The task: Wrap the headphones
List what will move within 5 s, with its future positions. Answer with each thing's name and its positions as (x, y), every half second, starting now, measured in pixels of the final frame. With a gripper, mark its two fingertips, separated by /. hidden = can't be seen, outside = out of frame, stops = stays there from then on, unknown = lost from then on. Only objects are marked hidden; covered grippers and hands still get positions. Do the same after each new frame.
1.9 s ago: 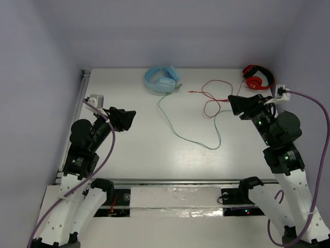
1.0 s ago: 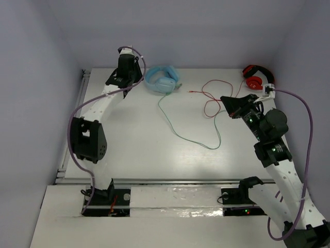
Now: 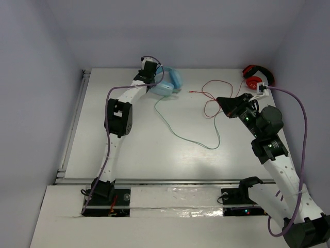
light blue headphones: (164, 82) (166, 94) (166, 96) (167, 97) (171, 92) (164, 72) (162, 66) (159, 62) (148, 50) (139, 54) (154, 73)
green headphone cable: (202, 127) (199, 130) (199, 130) (199, 130) (202, 129) (204, 123) (205, 122) (204, 120) (198, 114) (192, 116) (190, 126)
robot's left gripper: (147, 85)/(149, 85) (146, 94)/(151, 93) (147, 84)/(157, 84) (150, 93)/(158, 95) (152, 94)/(154, 94) (138, 75)/(140, 74) (143, 69)/(144, 68) (139, 64)/(141, 63) (129, 52)/(130, 50) (126, 62)/(126, 60) (133, 77)/(135, 75)
robot's right gripper: (217, 97)/(217, 97) (218, 97)/(218, 97) (217, 98)/(218, 98) (216, 98)/(217, 98) (215, 98)/(215, 98) (193, 106)/(202, 106) (171, 118)/(179, 115) (167, 119)/(172, 117) (168, 123)/(172, 122) (168, 124)/(168, 124) (160, 136)/(160, 136)

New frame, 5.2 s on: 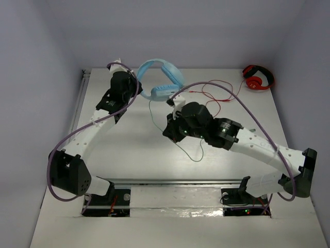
light blue headphones: (162, 81) (163, 107) (165, 125) (167, 125) (169, 116) (171, 105) (168, 94) (163, 85) (156, 75) (155, 69) (154, 69)
green headphone cable: (190, 131) (188, 131) (186, 129) (187, 124) (187, 116) (187, 108) (183, 102) (178, 97) (174, 92) (167, 81) (161, 80)
robot's left gripper: (138, 84)/(140, 83) (145, 104)/(147, 104) (148, 117)/(150, 117) (150, 111)/(152, 111) (153, 104)/(155, 104) (154, 97)/(155, 97) (151, 88)/(152, 87) (146, 79)/(147, 78) (139, 73)/(140, 72) (138, 68)/(139, 67) (137, 69)/(138, 68)
robot's right gripper: (163, 132)/(163, 132) (171, 122)/(171, 122) (185, 112)/(185, 112) (192, 110)/(192, 110) (186, 109)/(192, 107) (183, 117)/(190, 113) (177, 122)/(186, 116) (173, 128)/(181, 123) (178, 131)/(183, 128) (176, 134)/(182, 133) (177, 122)/(187, 121)

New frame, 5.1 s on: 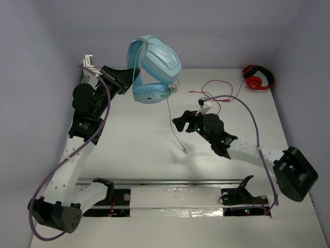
light blue headphones: (154, 70) (153, 72) (156, 76) (157, 78) (152, 75) (146, 71) (145, 81) (159, 114) (165, 138) (170, 148) (175, 149)
green headphone cable: (160, 80) (163, 82) (163, 84) (164, 85) (160, 95) (154, 106) (150, 111) (161, 131) (169, 142) (175, 143) (178, 143)
robot's left gripper: (137, 69)/(138, 68) (136, 71)/(137, 70) (137, 72)/(138, 71) (137, 74)/(139, 73) (133, 70)/(134, 69) (126, 79)/(128, 78) (122, 85)/(123, 84) (138, 120)/(140, 119) (142, 133)/(144, 133) (148, 140)/(150, 141) (154, 135)/(156, 136)
robot's right gripper: (173, 119)/(184, 117) (165, 123)/(175, 120) (168, 117)/(177, 115) (166, 115)/(176, 113) (165, 120)/(165, 120) (153, 148)/(153, 148) (152, 180)/(152, 180) (150, 174)/(150, 174) (167, 142)/(167, 142) (190, 124)/(190, 124) (197, 125)/(197, 125)

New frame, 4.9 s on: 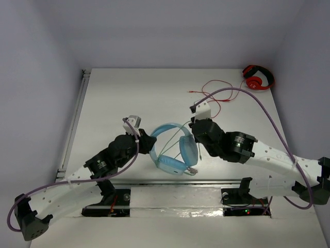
light blue headphones: (175, 150) (176, 145) (178, 138) (180, 128) (180, 121) (177, 109) (176, 105) (175, 112) (174, 127) (176, 132) (179, 137)
green headphone cable: (177, 145) (179, 138) (180, 133) (181, 124) (181, 117) (178, 107) (176, 109) (175, 116) (174, 130) (175, 135) (178, 140)
robot's left gripper: (153, 137)/(155, 138) (156, 130)/(158, 130) (160, 120)/(161, 120) (159, 111)/(161, 111) (157, 108)/(159, 108) (153, 103)/(155, 102) (152, 108)/(154, 107) (152, 116)/(154, 115) (153, 132)/(155, 131) (156, 137)/(158, 136) (158, 140)/(160, 139)
robot's right gripper: (196, 124)/(196, 124) (194, 126)/(194, 126) (190, 126)/(193, 125) (188, 132)/(190, 131) (187, 134)/(190, 134) (182, 136)/(183, 136) (168, 143)/(169, 143) (165, 143)/(165, 143) (164, 147)/(164, 147) (161, 149)/(168, 151) (175, 141)/(183, 144)

